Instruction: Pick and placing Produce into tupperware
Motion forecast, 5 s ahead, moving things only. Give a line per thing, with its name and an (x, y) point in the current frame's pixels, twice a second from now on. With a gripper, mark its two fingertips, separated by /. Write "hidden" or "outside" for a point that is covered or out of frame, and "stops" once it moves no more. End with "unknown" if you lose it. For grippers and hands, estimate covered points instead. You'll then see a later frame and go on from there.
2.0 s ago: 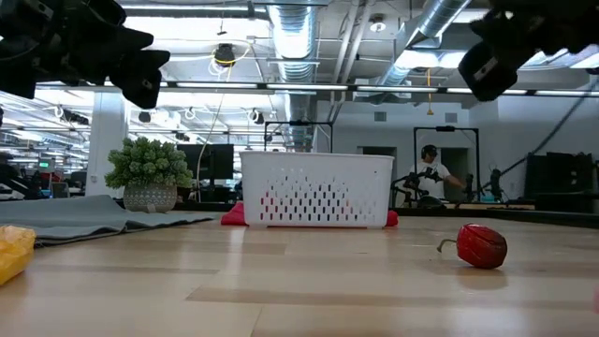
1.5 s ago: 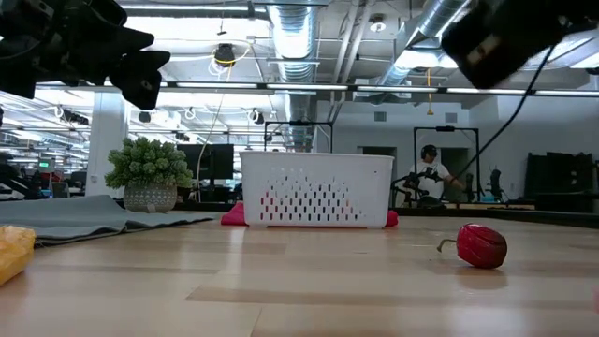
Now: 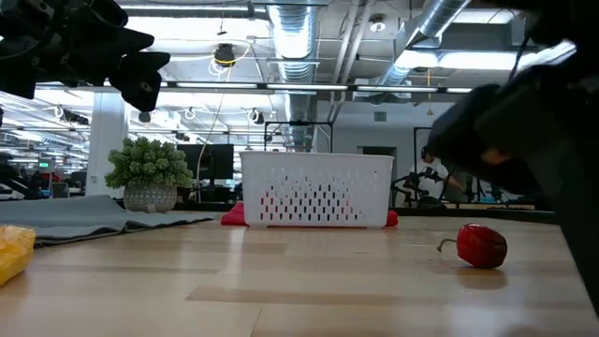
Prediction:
pink peach: hidden (567, 283) (450, 134) hidden hidden hidden (442, 9) (433, 46) (424, 84) (418, 101) (422, 62)
robot's left gripper: (168, 55)/(155, 42) (168, 56)/(155, 42) (168, 56)/(155, 43) (174, 61)/(163, 48) (178, 73)/(168, 61) (182, 69)/(174, 58) (183, 61)/(175, 50) (183, 57)/(174, 47) (183, 54)/(175, 43) stops
robot's right gripper: outside outside/(591, 303) (529, 174)/(452, 198) outside outside outside (448, 7)/(433, 22) (435, 65)/(428, 80) (417, 85)/(416, 101) (415, 102)/(416, 116) (420, 56)/(416, 68)

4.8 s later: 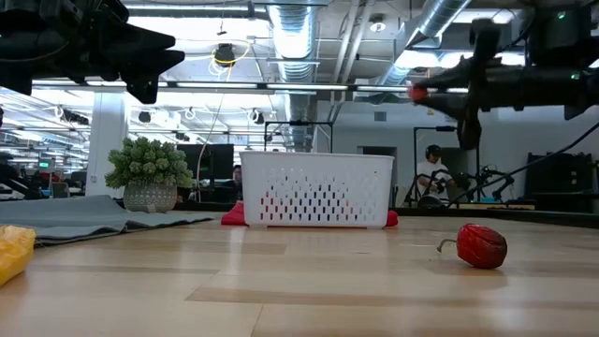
pink peach: (418, 94) (414, 34) (357, 51) (338, 108) (328, 141) hidden hidden hidden hidden hidden hidden
robot's right gripper: (415, 85)/(414, 99) (420, 23)/(415, 31) (356, 52)/(356, 61) (329, 110)/(335, 119) (328, 156)/(335, 162) (314, 150)/(326, 160) (319, 85)/(327, 102) outside outside (462, 72)/(438, 102) (501, 122)/(466, 148)

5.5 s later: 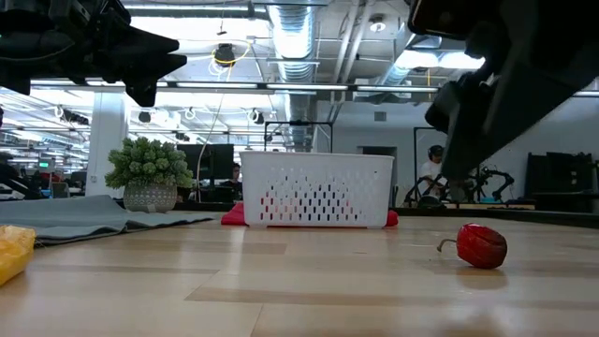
red pepper: (481, 246) (481, 246) (481, 246) (481, 245) (472, 234) (448, 206) hidden hidden hidden (475, 24) (448, 40)
robot's right gripper: (495, 138)/(449, 174) (492, 181)/(455, 201) (502, 225)/(464, 234) (483, 232)/(453, 240) (481, 248)/(461, 251) (461, 226)/(449, 229) (352, 97)/(345, 104) outside outside outside/(464, 5) (439, 33)/(436, 45)

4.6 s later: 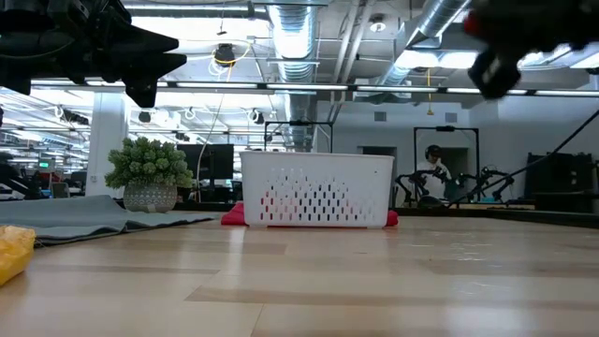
red pepper: (475, 24) (442, 44) (429, 61) (380, 93) (333, 122) hidden hidden hidden hidden hidden hidden
robot's left gripper: (185, 57)/(179, 45) (186, 50)/(179, 37) (186, 51)/(179, 39) (186, 52)/(180, 40) (186, 56)/(180, 44) (186, 58)/(180, 46) (183, 59)/(175, 45) (179, 54)/(169, 40) (177, 49)/(167, 35) outside (201, 49)/(193, 35)
robot's right gripper: (471, 16)/(463, 28) (434, 38)/(432, 50) (425, 52)/(422, 56) (373, 84)/(373, 89) (326, 134)/(329, 140) (315, 97)/(320, 112) outside outside outside outside (467, 47)/(458, 55)

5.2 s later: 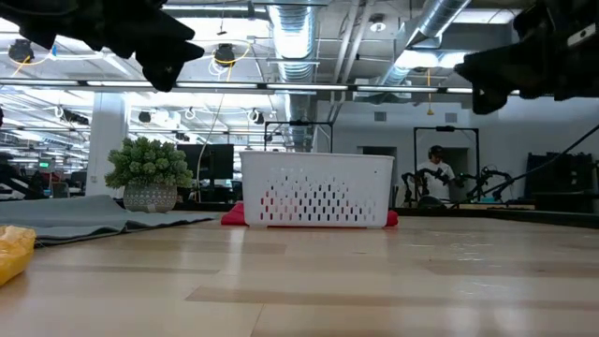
yellow pepper: (11, 254) (11, 254) (11, 254) (11, 254) (11, 254) (11, 254) (11, 254) (11, 254) (22, 250) (80, 203) (164, 82)
robot's left gripper: (202, 51)/(193, 37) (176, 86)/(169, 76) (173, 74)/(164, 63) (142, 135)/(130, 126) (79, 123)/(39, 109) (84, 170)/(31, 171) (56, 197)/outside (52, 219)/outside (60, 231)/(3, 239) (71, 214)/(59, 215) (168, 65)/(164, 64)
robot's right gripper: (465, 60)/(455, 67) (476, 41)/(464, 49) (490, 51)/(477, 59) (513, 57)/(497, 66) (510, 57)/(495, 68) stops

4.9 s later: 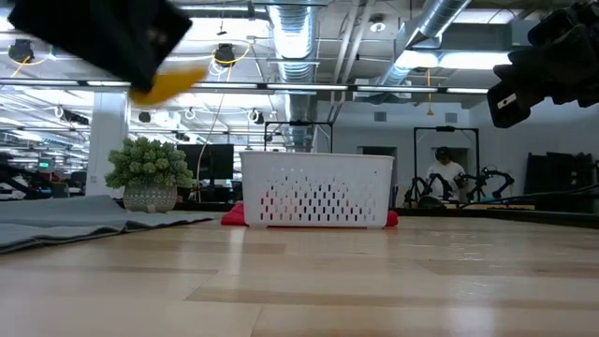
yellow pepper: (166, 85) (155, 58) (147, 36) (148, 32) (150, 23) (157, 24) (186, 42) (225, 70) (255, 111) hidden hidden
robot's left gripper: (157, 93)/(153, 93) (161, 12)/(157, 10) (142, 46)/(141, 43) (142, 49)/(142, 46) (147, 36)/(147, 34) (153, 28)/(153, 27) (172, 49)/(173, 48) (220, 71)/(221, 70) (254, 110)/(255, 108) (262, 140)/(264, 137) (265, 98)/(269, 87)

